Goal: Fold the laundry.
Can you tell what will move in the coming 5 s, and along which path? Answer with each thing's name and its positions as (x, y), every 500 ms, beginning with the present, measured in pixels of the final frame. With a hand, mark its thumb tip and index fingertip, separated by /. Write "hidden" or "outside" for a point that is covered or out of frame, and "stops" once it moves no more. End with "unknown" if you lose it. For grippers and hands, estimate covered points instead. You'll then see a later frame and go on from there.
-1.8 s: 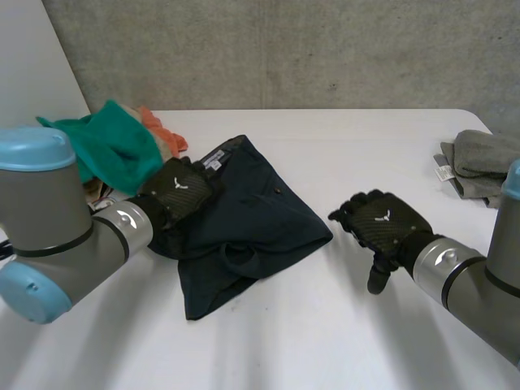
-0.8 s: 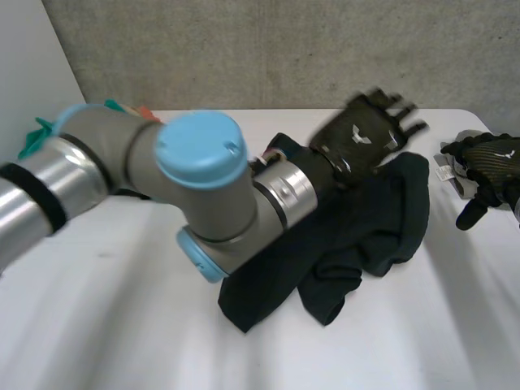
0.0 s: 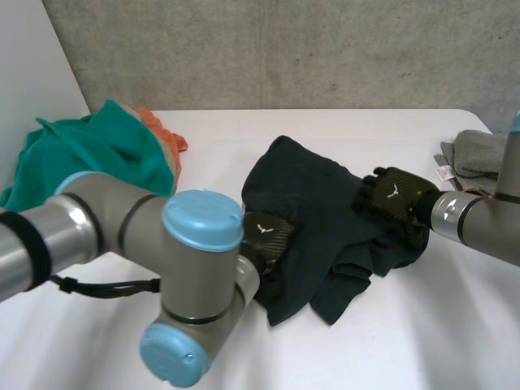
dark navy shorts: (323, 226) (305, 203) (287, 209) (274, 213) (282, 216) (291, 218) (297, 57) (297, 203) (297, 203) (297, 195) (321, 208)
left robot hand: (283, 266)/(297, 237) (252, 122)/(261, 104) (240, 215)/(259, 173) (228, 280)/(255, 221) (220, 228)/(240, 190) (212, 177)/(224, 159) (167, 31)/(182, 10) (206, 229)/(222, 205) (191, 276)/(218, 219) (205, 253)/(229, 217) (226, 281)/(253, 229)
right robot hand: (372, 227)/(355, 208) (349, 219)/(334, 184) (360, 260)/(335, 211) (369, 283)/(337, 228) (372, 240)/(347, 200) (375, 197)/(357, 173) (385, 34)/(370, 10) (374, 236)/(357, 206) (401, 306)/(367, 245) (372, 258)/(348, 212) (392, 217)/(373, 186)

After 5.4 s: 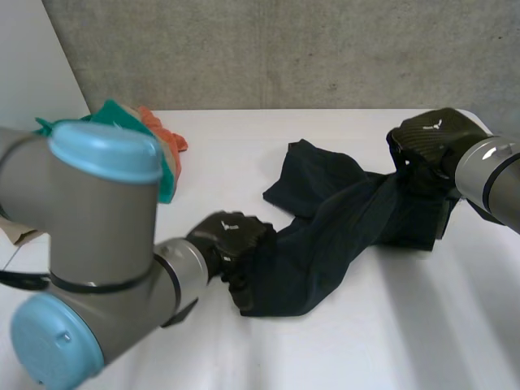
dark navy shorts: (343, 219) (356, 196) (358, 185) (340, 189) (336, 210) (321, 122) (271, 129) (253, 184) (256, 200) (264, 222) (273, 240)
left robot hand: (245, 306)/(274, 239) (277, 308)/(296, 245) (298, 272)/(304, 215) (260, 211)/(262, 175) (220, 189)/(234, 161) outside (182, 182)/(197, 151) (170, 222)/(191, 168) (179, 253)/(204, 200) (174, 270)/(198, 231) (180, 245)/(202, 214)
right robot hand: (409, 180)/(396, 163) (405, 153)/(387, 135) (394, 154)/(374, 134) (378, 170)/(356, 148) (386, 185)/(369, 163) outside (323, 173)/(306, 146) (340, 224)/(321, 193) (348, 252)/(325, 218) (360, 275)/(337, 246) (370, 260)/(348, 233)

